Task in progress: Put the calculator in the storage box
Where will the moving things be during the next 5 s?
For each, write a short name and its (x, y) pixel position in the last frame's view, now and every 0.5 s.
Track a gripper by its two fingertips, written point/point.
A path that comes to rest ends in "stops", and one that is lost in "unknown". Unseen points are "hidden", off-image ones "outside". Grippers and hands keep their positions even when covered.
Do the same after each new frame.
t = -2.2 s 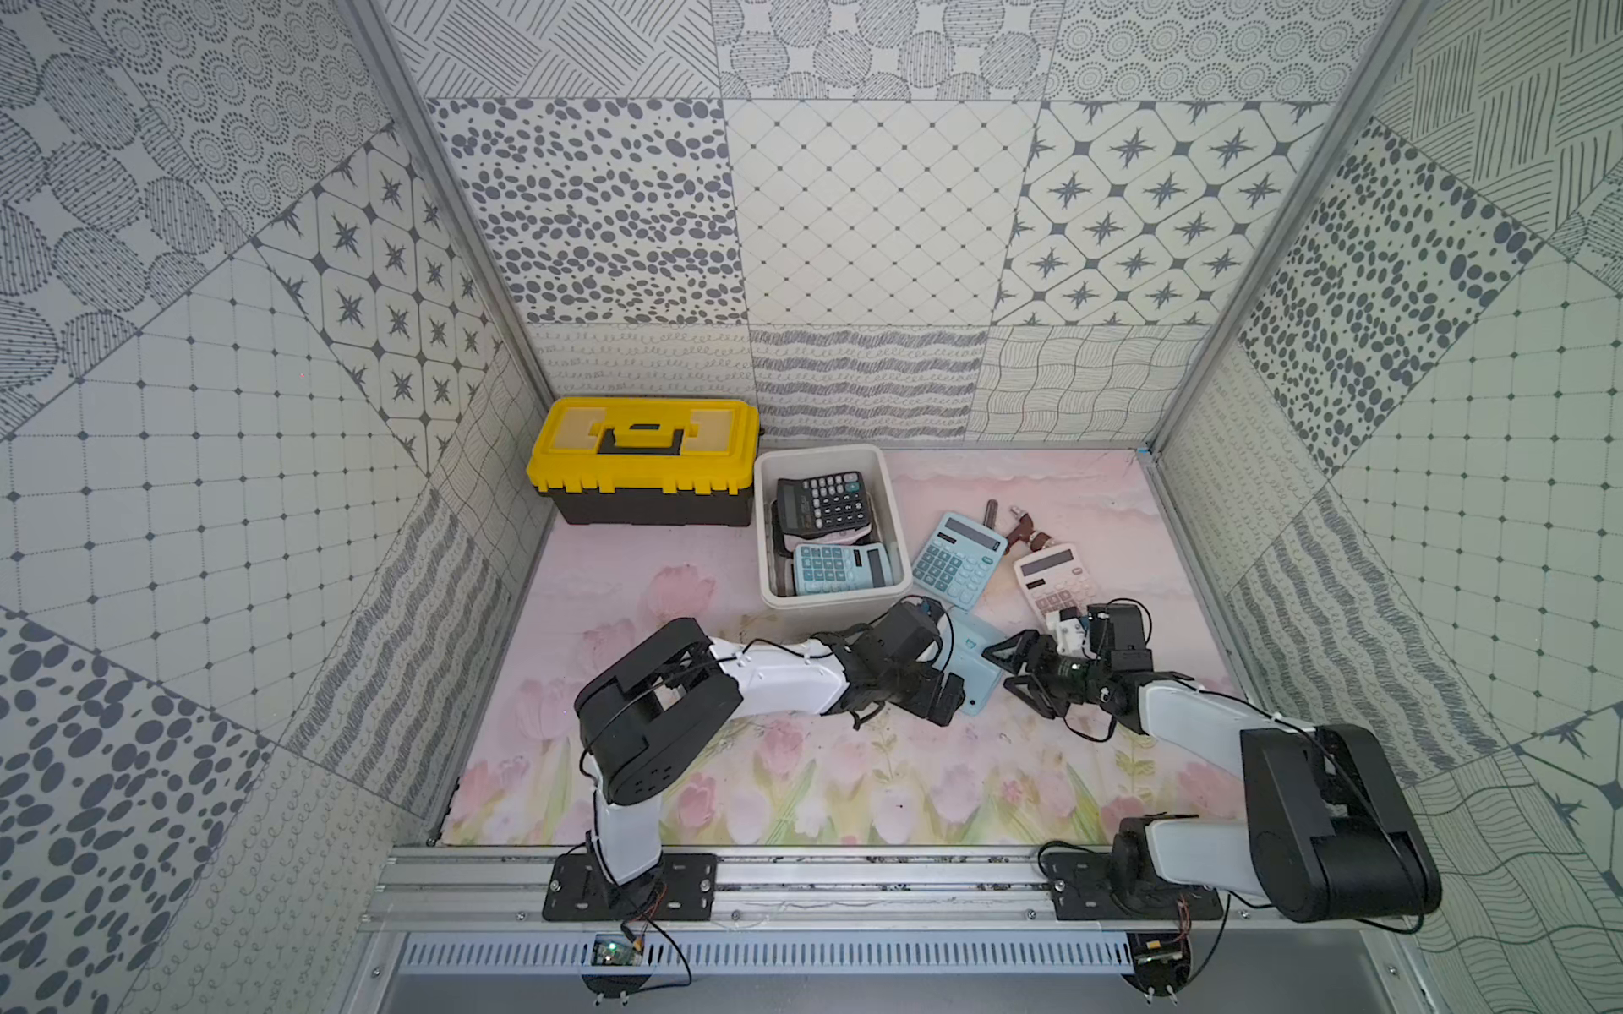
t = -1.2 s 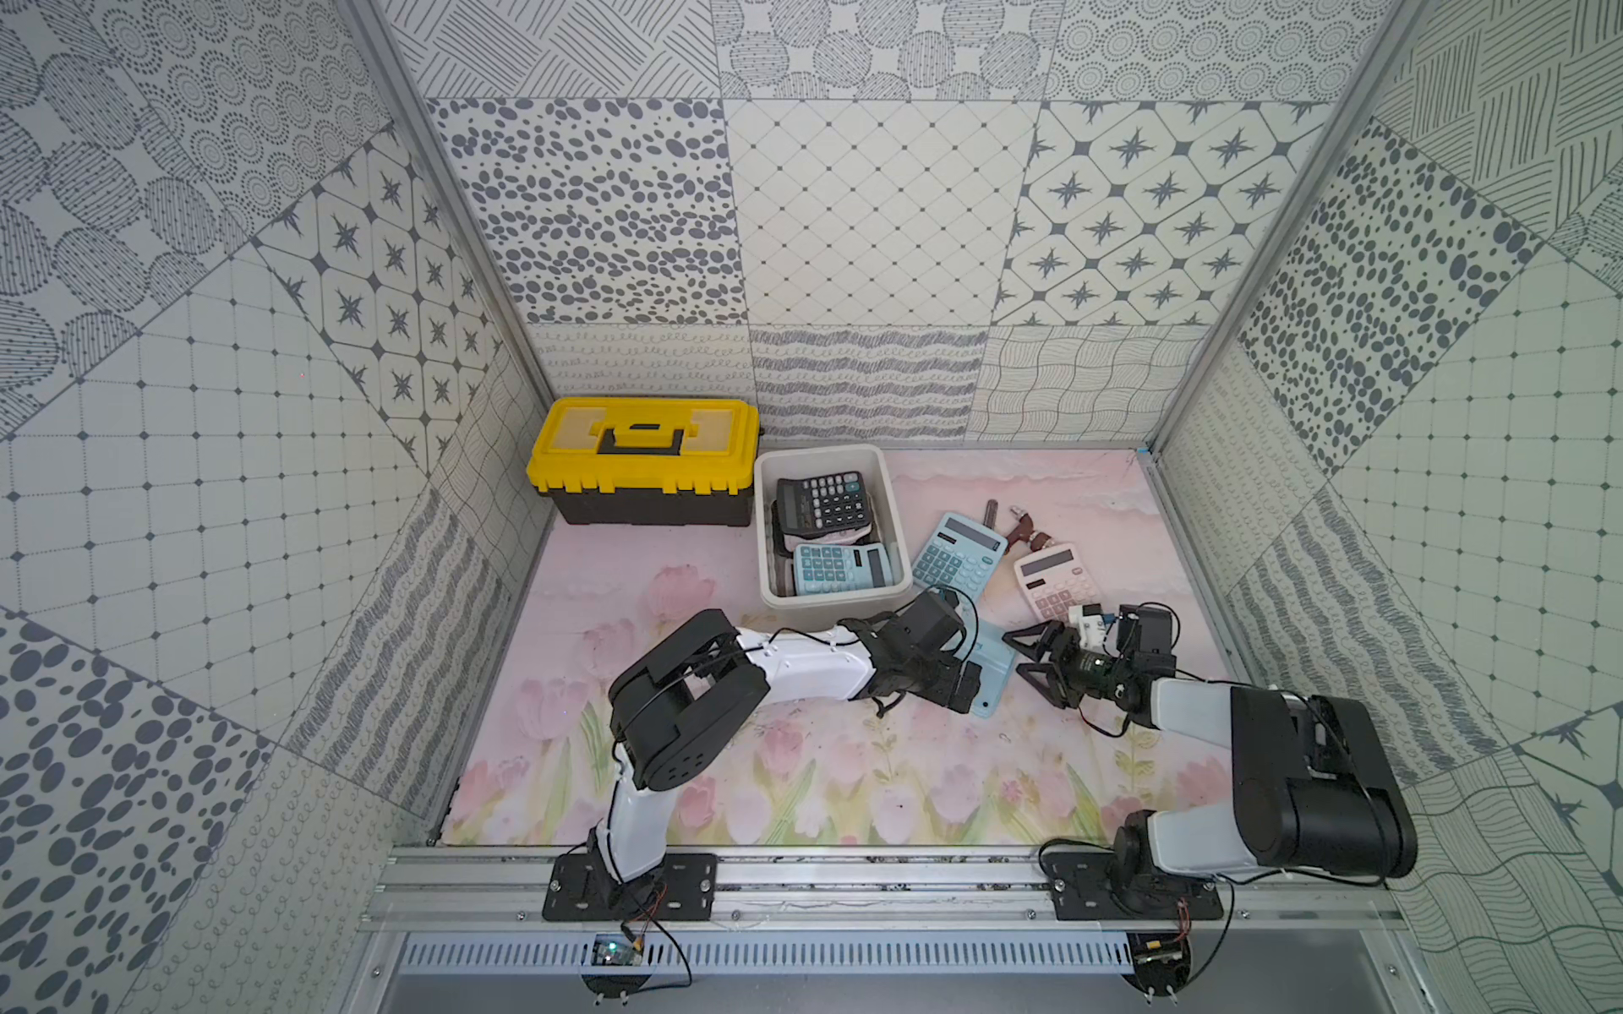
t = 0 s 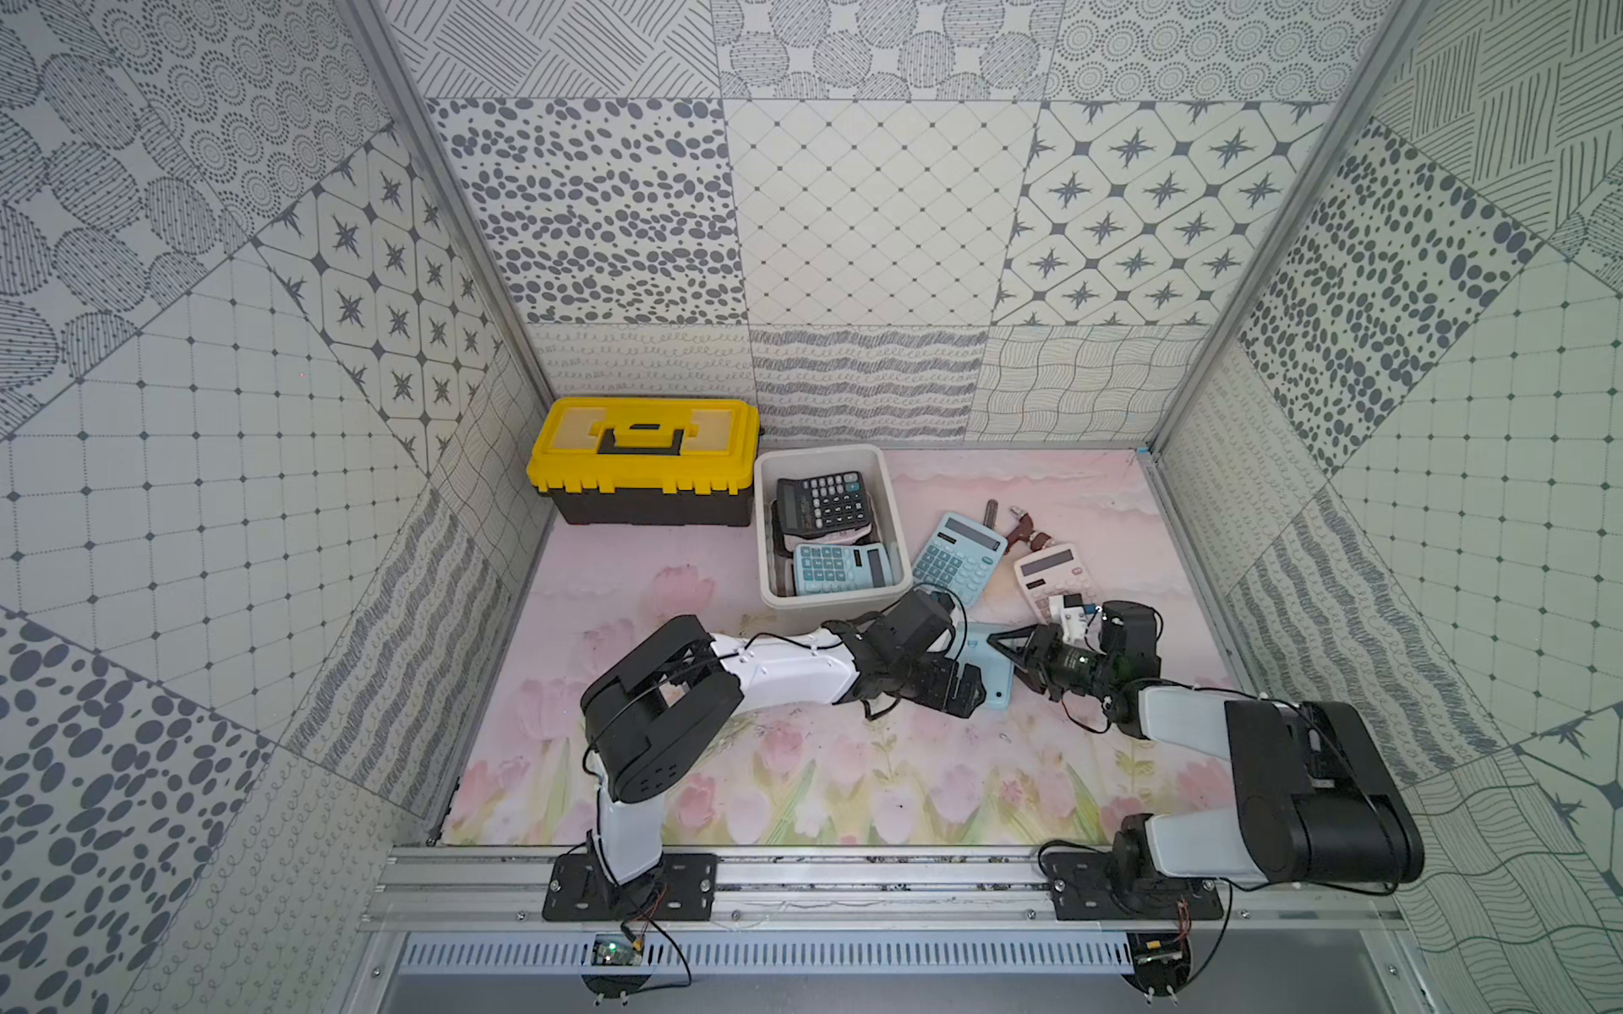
light blue calculator: (976, 667) (976, 659) (971, 646) (959, 646) (913, 649) (915, 650) (918, 651) (901, 614) (856, 555) (830, 538) (832, 554)
robot's left gripper: (932, 675)/(985, 691) (937, 657)/(992, 670) (893, 610)/(951, 607) (856, 601)/(908, 571) (861, 623)/(912, 581) (869, 634)/(899, 609) (878, 636)/(883, 632) (869, 609)/(873, 605) (807, 546)/(812, 543) (792, 525)/(798, 523) (799, 543)/(805, 541)
robot's right gripper: (988, 640)/(994, 654) (996, 646)/(1003, 656) (978, 626)/(990, 628) (957, 640)/(974, 631) (908, 661)/(924, 642) (893, 657)/(908, 637) (887, 670)/(898, 648) (879, 682)/(931, 627) (940, 659)/(1005, 632) (954, 658)/(1012, 650) (958, 655)/(1013, 653)

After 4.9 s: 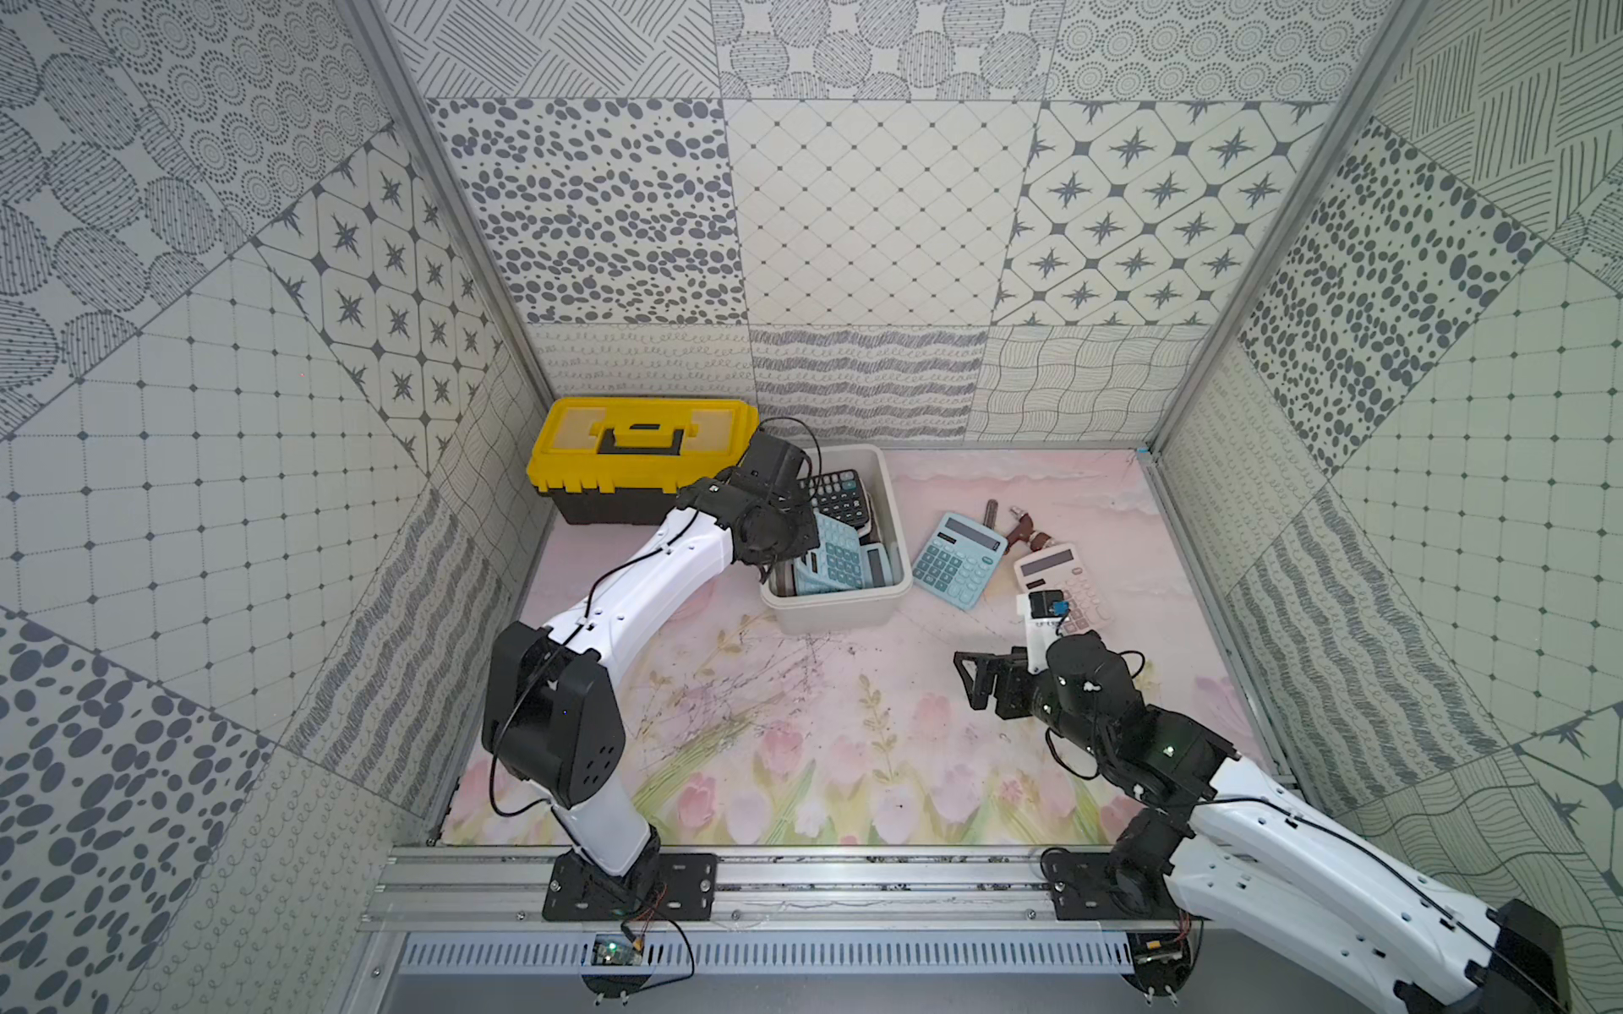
robot's left gripper: (798, 538)/(803, 537) (793, 553)/(812, 547) (765, 551)/(820, 534) (774, 550)/(817, 538) (807, 557)/(816, 554) (801, 553)/(806, 551) (783, 548)/(822, 541) (805, 562)/(868, 558) (818, 618)/(884, 622) (810, 634)/(874, 636) (793, 627)/(856, 625)
robot's right gripper: (957, 655)/(1013, 651) (962, 655)/(1017, 656) (970, 648)/(1023, 654) (976, 645)/(1027, 659) (981, 643)/(1030, 660) (985, 649)/(1033, 667) (988, 648)/(1035, 668) (1013, 621)/(1058, 650) (1071, 556)/(1110, 595) (1062, 517)/(1097, 551) (1047, 541)/(1079, 573)

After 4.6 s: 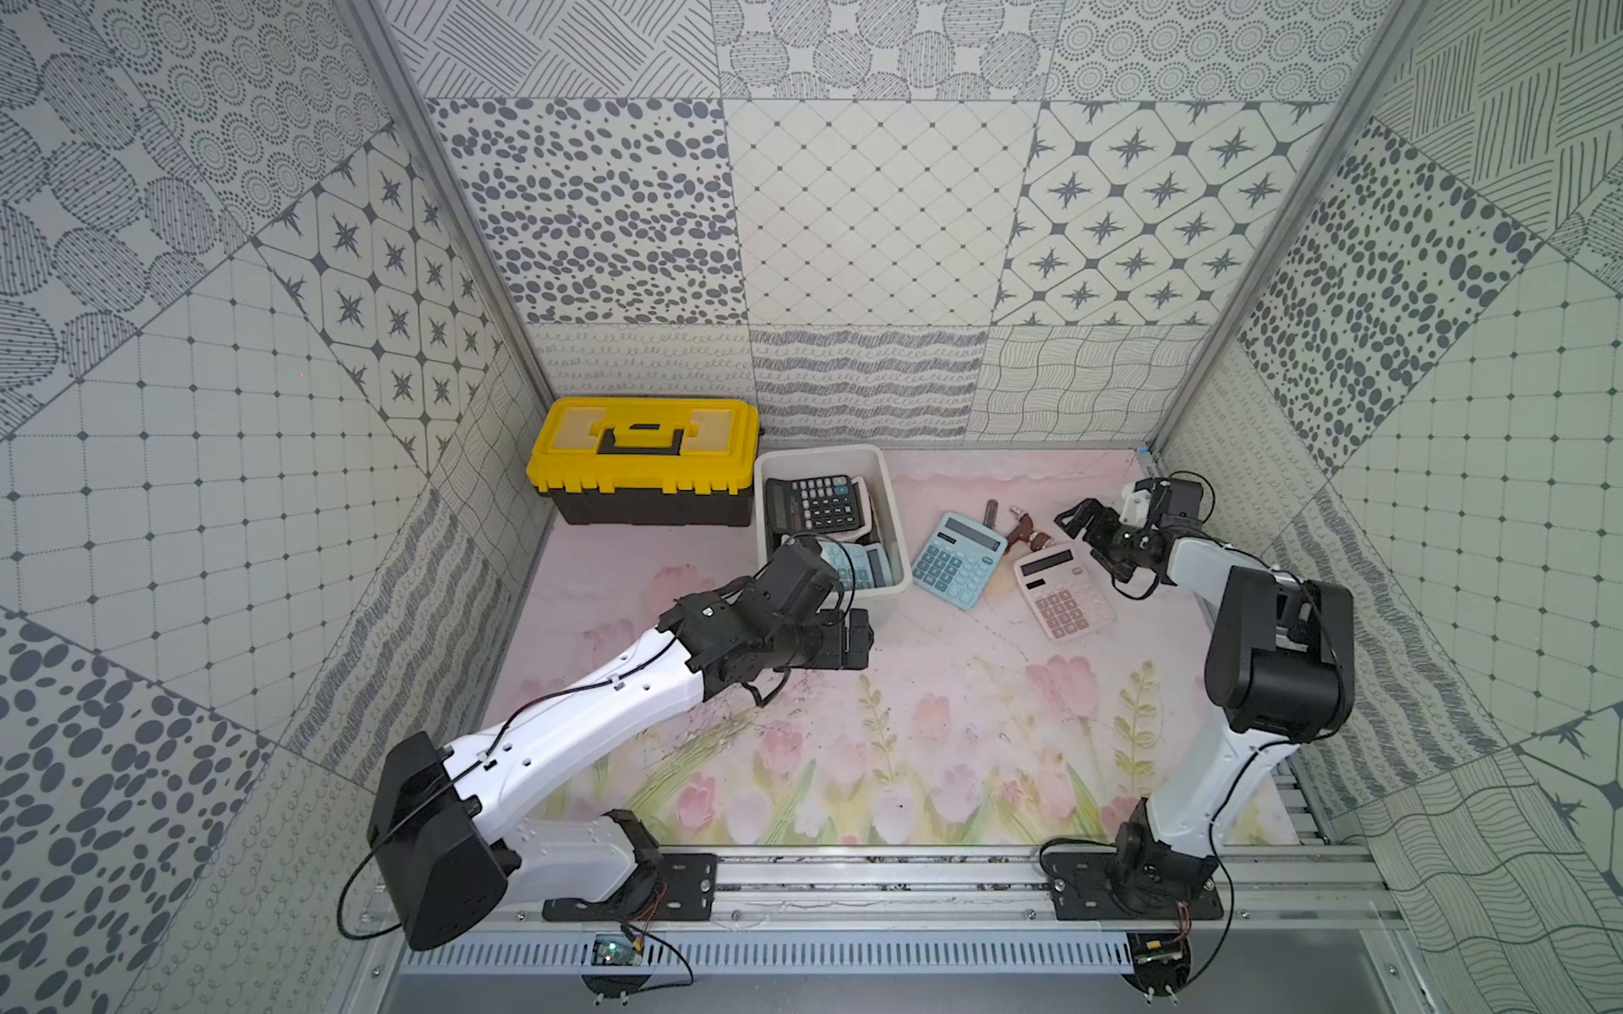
pink calculator: (1060, 593) (1047, 600) (1021, 615) (1019, 616) (998, 640) (943, 672) (937, 678) (927, 687) (910, 700) (910, 700) (929, 682)
robot's left gripper: (808, 634)/(872, 635) (792, 626)/(855, 622) (799, 622)/(862, 617) (802, 623)/(864, 618) (805, 627)/(866, 621) (802, 642)/(863, 634) (792, 693)/(850, 681) (798, 709)/(851, 690) (804, 709)/(856, 689) (816, 711)/(865, 691) (806, 678)/(855, 661)
robot's right gripper: (1059, 519)/(1093, 551) (1044, 546)/(1076, 578) (1028, 570)/(1063, 600) (1024, 540)/(1055, 570) (1002, 584)/(1033, 615) (962, 655)/(998, 677) (959, 631)/(997, 652) (935, 680)/(965, 693) (937, 694)/(962, 704) stops

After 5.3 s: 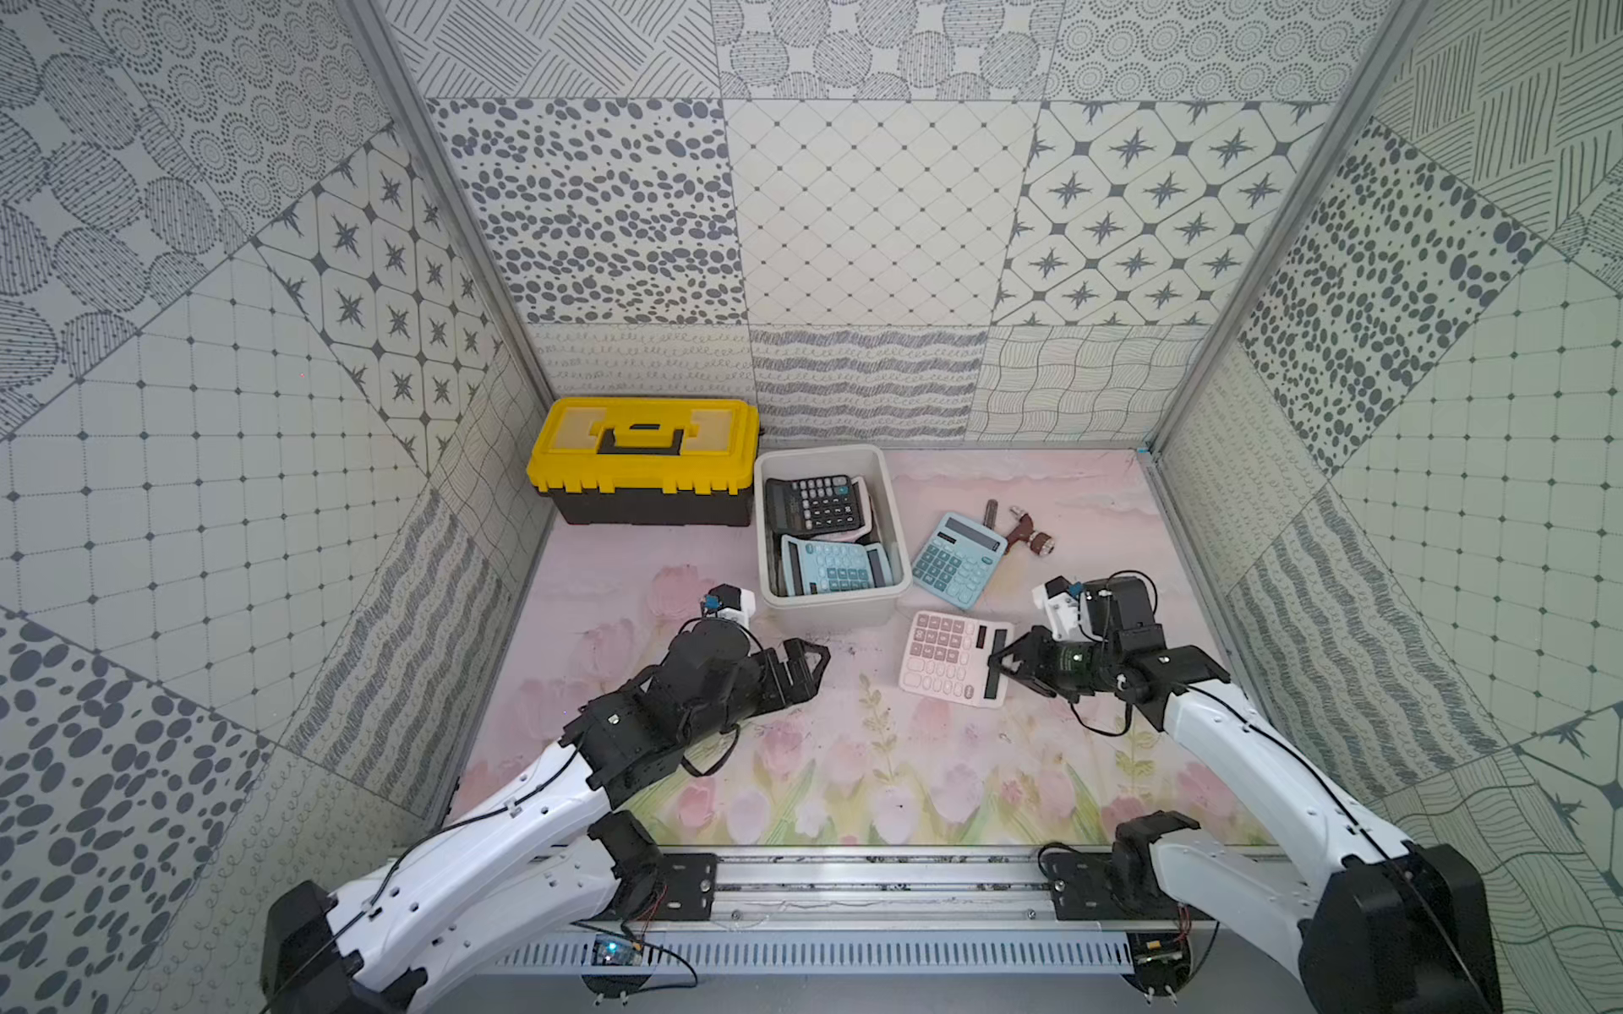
pink calculator: (956, 657) (991, 573) (913, 521) (846, 475) (821, 471) (820, 490) stops
robot's left gripper: (776, 666)/(827, 651) (740, 668)/(794, 654) (733, 675)/(788, 662) (732, 678)/(787, 665) (732, 679)/(789, 667) (733, 681)/(790, 669) (734, 682)/(792, 670) (757, 681)/(814, 670) (797, 692)/(852, 686) stops
robot's right gripper: (989, 661)/(995, 665) (1028, 583)/(1033, 587) (937, 501)/(942, 504) (877, 473)/(883, 476) (846, 464)/(852, 466) (841, 481)/(852, 485) (847, 461)/(865, 468) (881, 455)/(907, 469) (946, 464)/(974, 482) (948, 488)/(974, 507) (935, 519)/(958, 533)

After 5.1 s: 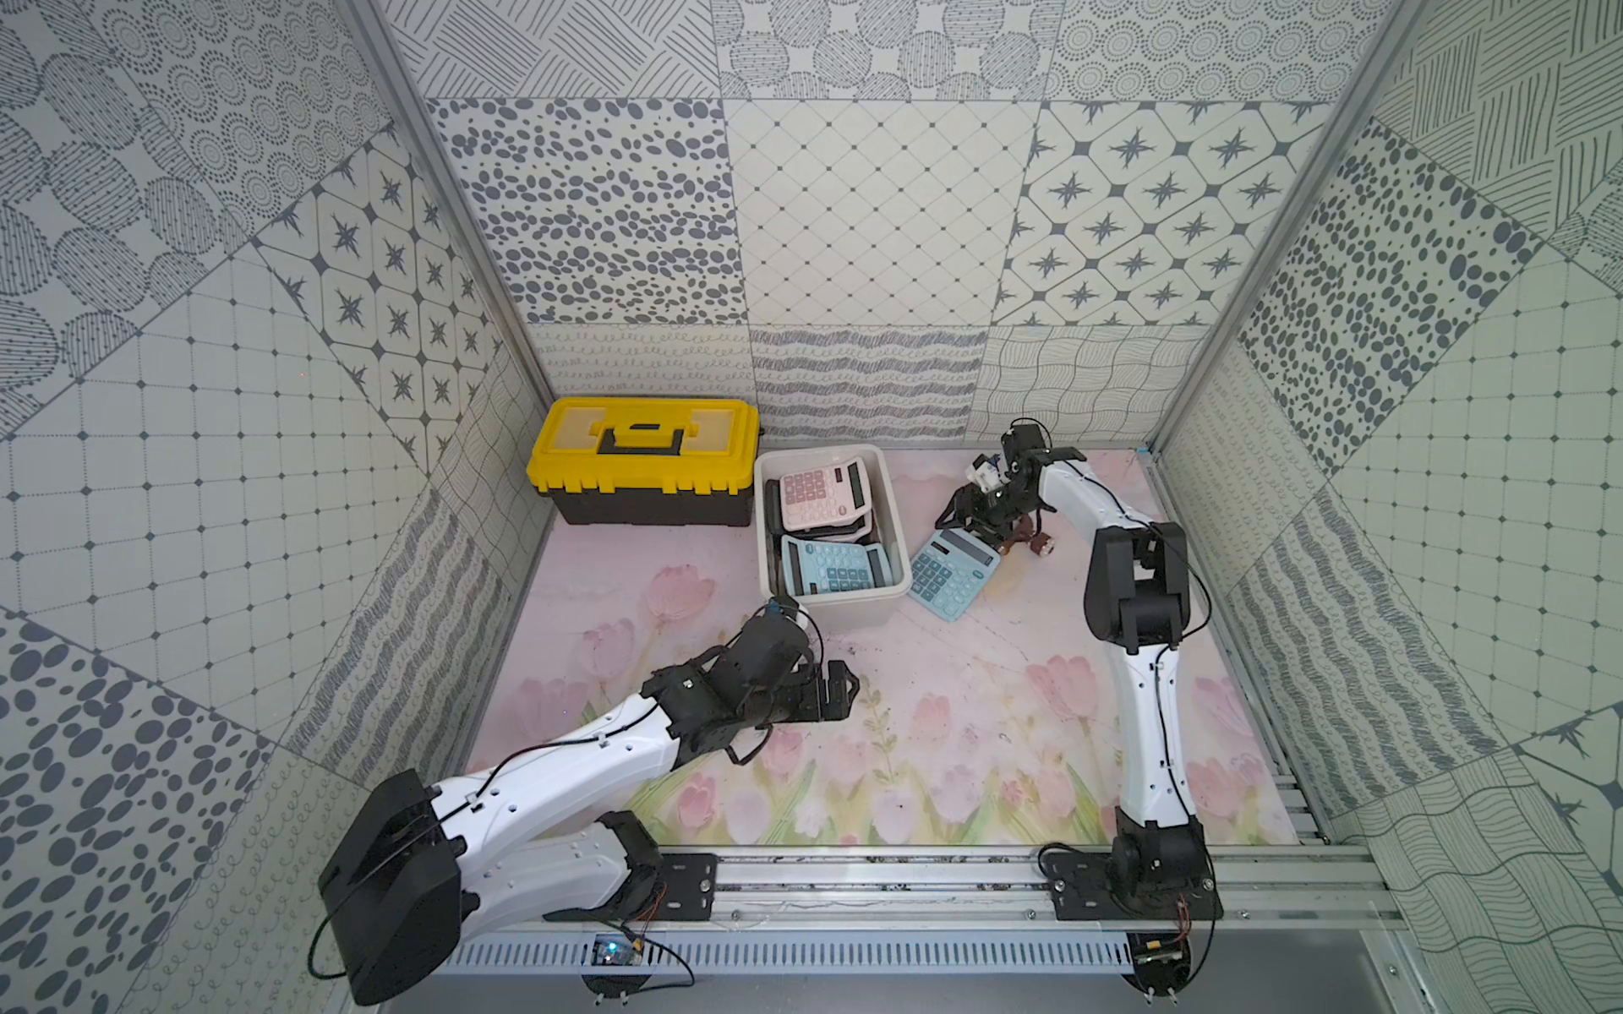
light blue calculator: (951, 573) (941, 593) (951, 611) (946, 657) (921, 693) (911, 701) (913, 698) (939, 665) (977, 597) (911, 541) (847, 523)
robot's left gripper: (801, 684)/(858, 681) (801, 681)/(858, 678) (799, 682)/(856, 678) (795, 689)/(851, 685) (792, 711)/(848, 703) (815, 723)/(854, 712) (832, 710)/(867, 700) (811, 683)/(860, 673) (779, 684)/(830, 674) (769, 686)/(821, 677) (763, 691)/(816, 681)
robot's right gripper: (936, 525)/(958, 537) (950, 563)/(965, 567) (985, 593)/(993, 594) (991, 639)/(998, 642) (950, 690)/(963, 694) (952, 716)/(967, 722) (951, 713)/(957, 716) (979, 692)/(986, 695) (1018, 618)/(1025, 621) (953, 559)/(958, 561) (886, 536)/(892, 538)

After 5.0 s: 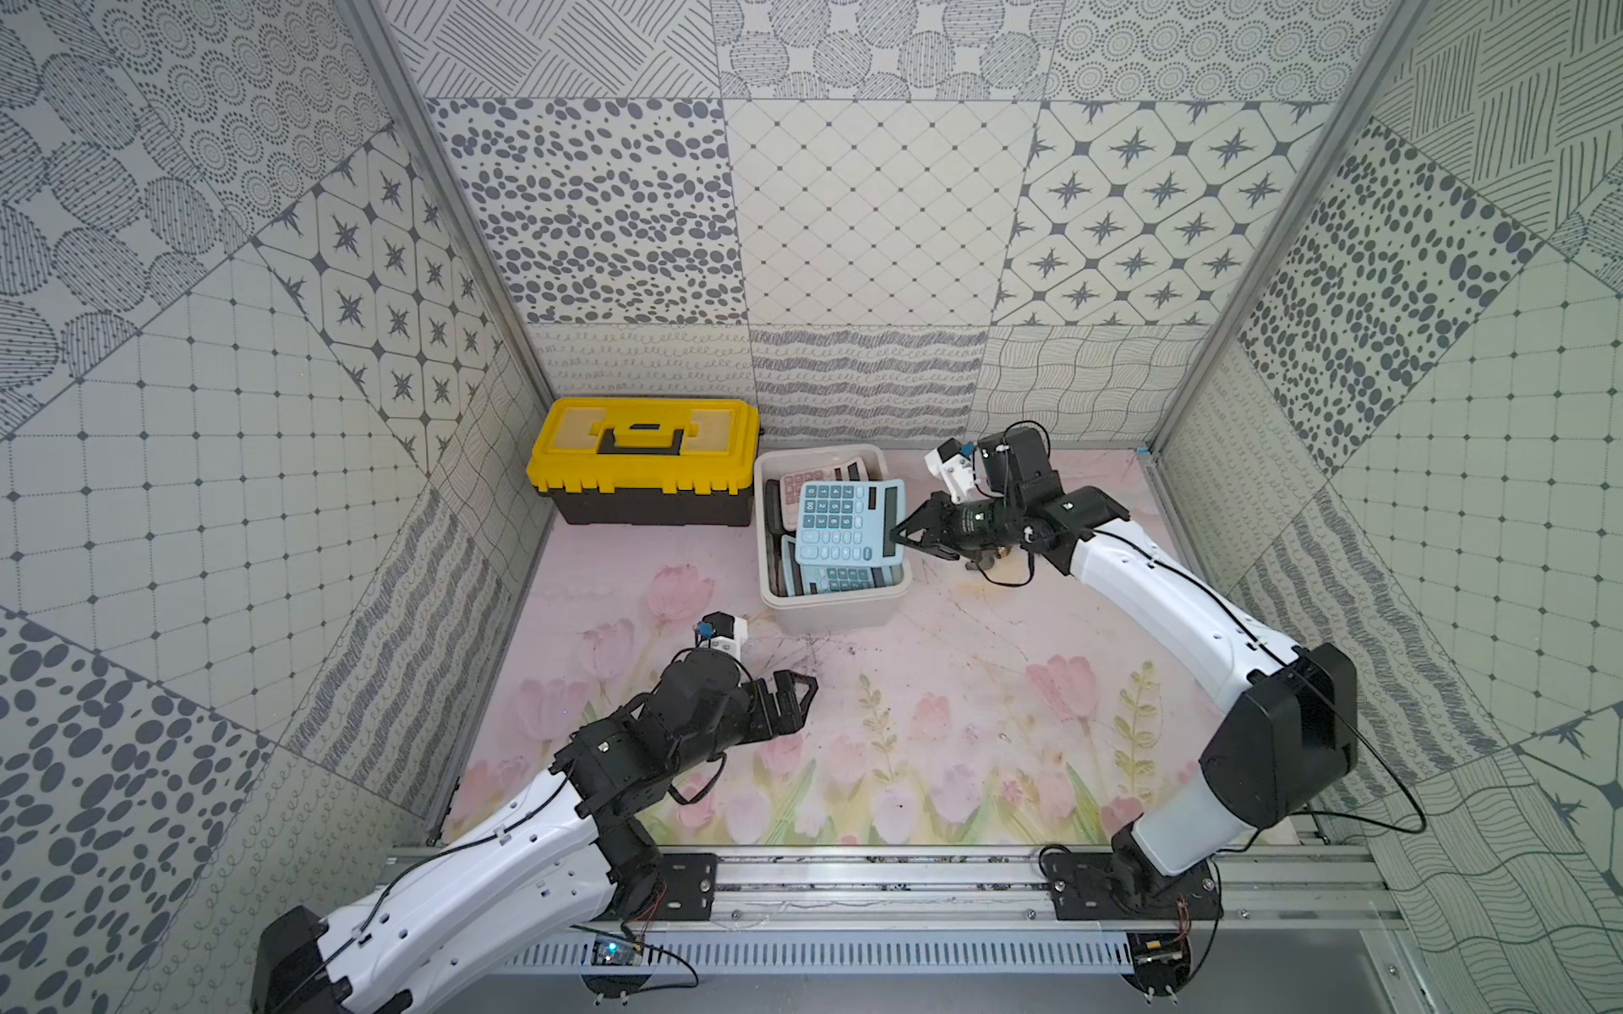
light blue calculator: (849, 522) (832, 532) (837, 546) stops
robot's left gripper: (763, 691)/(816, 681) (761, 693)/(814, 682) (760, 689)/(813, 679) (752, 658)/(810, 650) (709, 605)/(774, 590) (645, 609)/(709, 585) (631, 626)/(695, 608) (643, 620)/(703, 607) (643, 599)/(703, 590) stops
robot's right gripper: (890, 536)/(896, 539) (863, 546)/(869, 549) (858, 545)/(875, 549) (878, 518)/(916, 527) (961, 527)/(1015, 531) (1064, 579)/(1125, 592) (1100, 623)/(1159, 650) (1103, 611)/(1163, 637) (1077, 581)/(1137, 595) (1042, 573)/(1099, 577) (1035, 570)/(1091, 570)

